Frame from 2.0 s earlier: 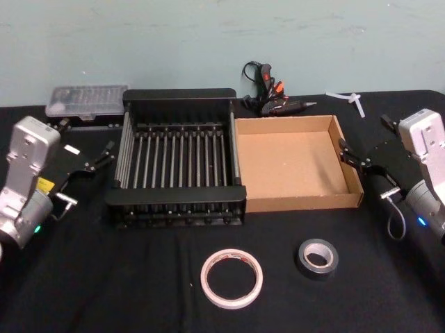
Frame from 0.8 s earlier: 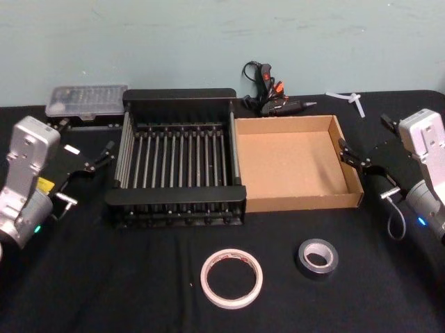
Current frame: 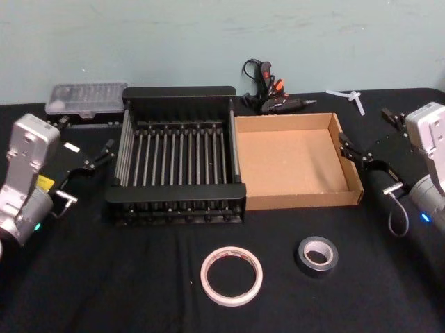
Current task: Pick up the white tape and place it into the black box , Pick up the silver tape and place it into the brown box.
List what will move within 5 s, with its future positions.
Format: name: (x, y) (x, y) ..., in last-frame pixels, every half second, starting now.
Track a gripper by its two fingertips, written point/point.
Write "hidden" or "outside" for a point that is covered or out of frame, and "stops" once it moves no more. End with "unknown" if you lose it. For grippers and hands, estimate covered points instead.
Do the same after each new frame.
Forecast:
robot's right gripper: (342, 130)/(382, 109) (342, 133)/(383, 114) (335, 153)/(376, 134) (328, 186)/(368, 167) (328, 225)/(366, 207) (326, 244)/(363, 226) (321, 241)/(357, 223) (316, 241)/(351, 222) (314, 243)/(349, 224) (317, 241)/(347, 225) (326, 236)/(339, 229)

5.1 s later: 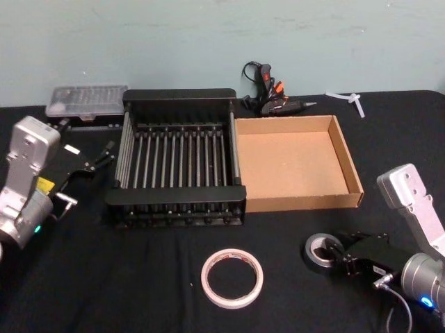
silver tape roll: (324, 253) (324, 230) (324, 208) (323, 182) (316, 150) (305, 141) (300, 147) (299, 154) (299, 157) stops
robot's right gripper: (328, 236)/(338, 230) (330, 232)/(336, 229) (327, 204)/(334, 200) (331, 166)/(337, 162) (324, 129)/(330, 125) (311, 125)/(317, 120) (304, 129)/(310, 125) (299, 131)/(314, 121) (291, 137)/(322, 115) (289, 138)/(324, 114) (291, 140)/(326, 114)

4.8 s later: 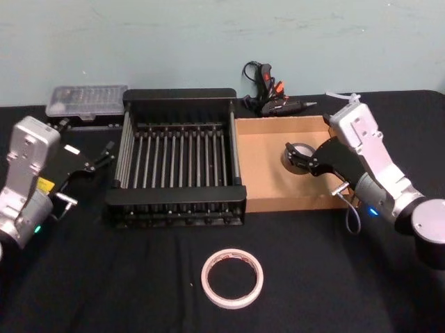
robot's right gripper: (289, 138)/(324, 113) (291, 147)/(327, 120) (291, 173)/(326, 146) (278, 218)/(311, 189) (256, 247)/(285, 215) (242, 260)/(269, 226) (233, 270)/(258, 234) (233, 273)/(256, 237) (230, 270)/(252, 234) stops

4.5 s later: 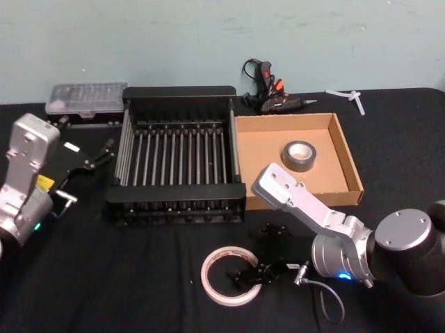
white tape roll: (232, 277) (232, 277) (232, 277) (232, 277) (232, 278) (231, 265) (228, 232) (228, 184) (219, 141) (204, 125) (188, 126)
robot's right gripper: (228, 268)/(251, 233) (228, 269)/(251, 234) (229, 266)/(249, 236) (235, 258)/(244, 243) (240, 253)/(243, 249) (234, 241)/(237, 237) (232, 207)/(235, 203) (238, 156)/(242, 152) (232, 110)/(236, 106) (207, 94)/(210, 90) (189, 101)/(192, 97)

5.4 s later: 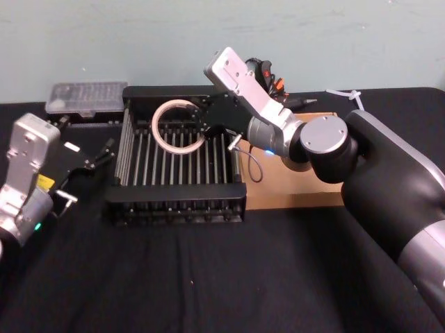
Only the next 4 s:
white tape roll: (179, 127) (181, 154) stops
robot's right gripper: (188, 103)/(191, 99) (182, 107)/(193, 93) (176, 114)/(199, 86) (188, 103)/(216, 72) (246, 100)/(280, 70) (291, 135)/(326, 110) (296, 147)/(331, 123) stops

